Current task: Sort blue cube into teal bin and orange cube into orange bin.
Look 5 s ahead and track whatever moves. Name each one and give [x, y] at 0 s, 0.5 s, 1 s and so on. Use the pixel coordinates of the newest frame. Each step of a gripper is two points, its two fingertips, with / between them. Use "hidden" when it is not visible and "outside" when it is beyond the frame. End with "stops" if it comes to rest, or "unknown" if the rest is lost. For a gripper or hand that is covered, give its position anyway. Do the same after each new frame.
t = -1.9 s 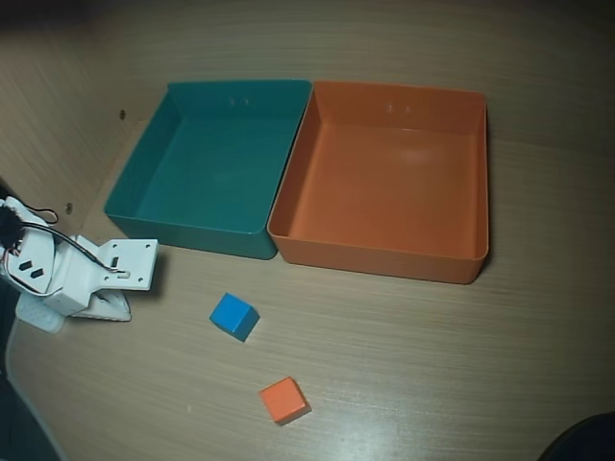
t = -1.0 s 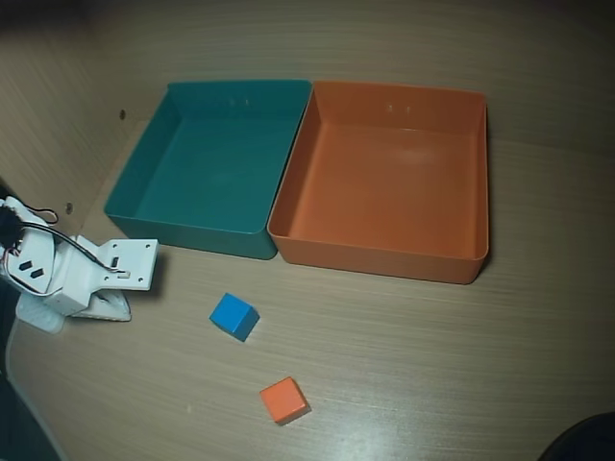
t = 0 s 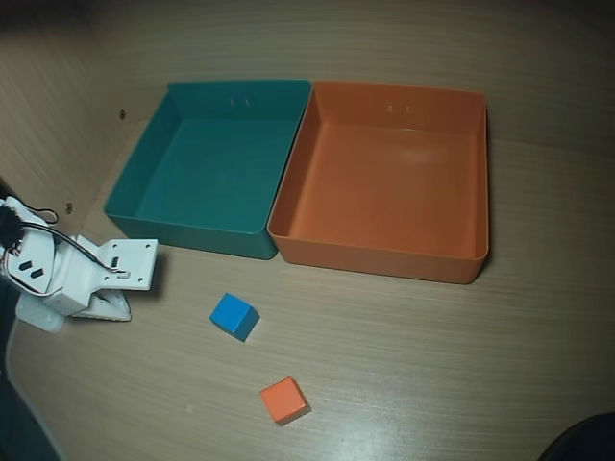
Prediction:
blue cube: [234, 317] [234, 317] [234, 317] [234, 317] [234, 317] hidden hidden hidden hidden hidden [234, 189]
gripper: [128, 322]/[128, 322] [128, 322]/[128, 322] [127, 323]/[128, 322] [127, 326]/[128, 322] [109, 317]/[127, 273] [151, 325]/[169, 273] [190, 335]/[219, 285] [222, 340]/[248, 291] [231, 349]/[255, 304] [231, 350]/[242, 328] [240, 270]/[249, 243]

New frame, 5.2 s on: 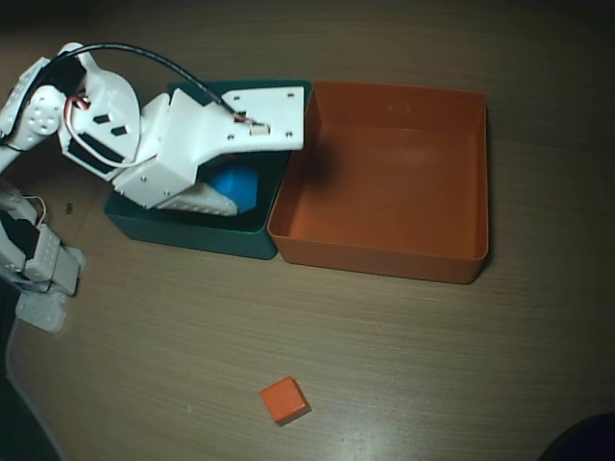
blue cube: [234, 189] [217, 109] [220, 147] [234, 156] [254, 167] stops
gripper: [245, 205]/[248, 181] [230, 121]/[225, 106] [231, 155]/[226, 141] [231, 155]/[221, 127] [236, 165]/[230, 143] [239, 172]/[239, 171] [227, 269]/[227, 268] [286, 347]/[287, 346] [297, 383]/[297, 382] [289, 430]/[286, 410] [288, 431]/[274, 353]

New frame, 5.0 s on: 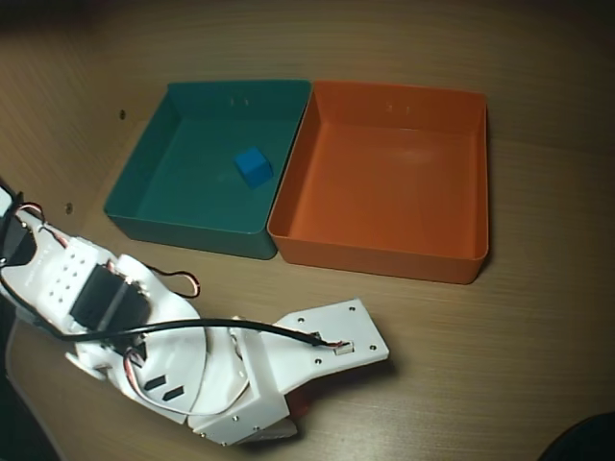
orange cube: [285, 401] [285, 401] hidden hidden [286, 380] [312, 284] [314, 162] [346, 148] [356, 158] [370, 206] [370, 206]
gripper: [288, 431]/[274, 353] [291, 435]/[276, 366] [298, 432]/[287, 388] [299, 433]/[293, 409] [298, 426]/[294, 399] [325, 321]/[326, 292] [329, 169]/[329, 144] [368, 166]/[364, 143] [371, 176]/[366, 149] [369, 175]/[360, 121] [371, 176]/[370, 175]

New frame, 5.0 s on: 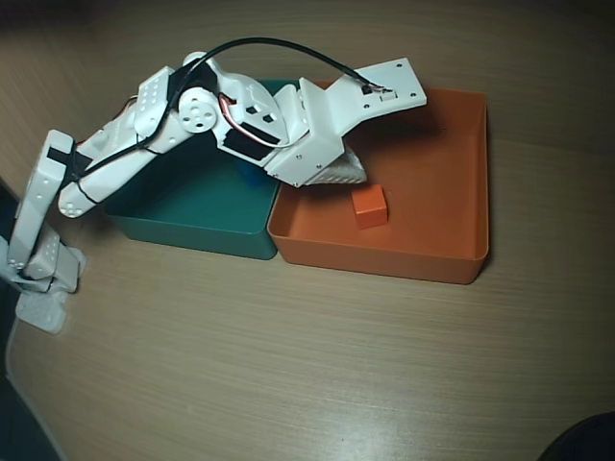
gripper: [371, 176]/[370, 175] [368, 188]/[368, 187] [236, 320]/[236, 319] [133, 328]/[134, 327] [118, 323]/[118, 322] [125, 329]/[125, 328] [120, 327]/[120, 326] stops

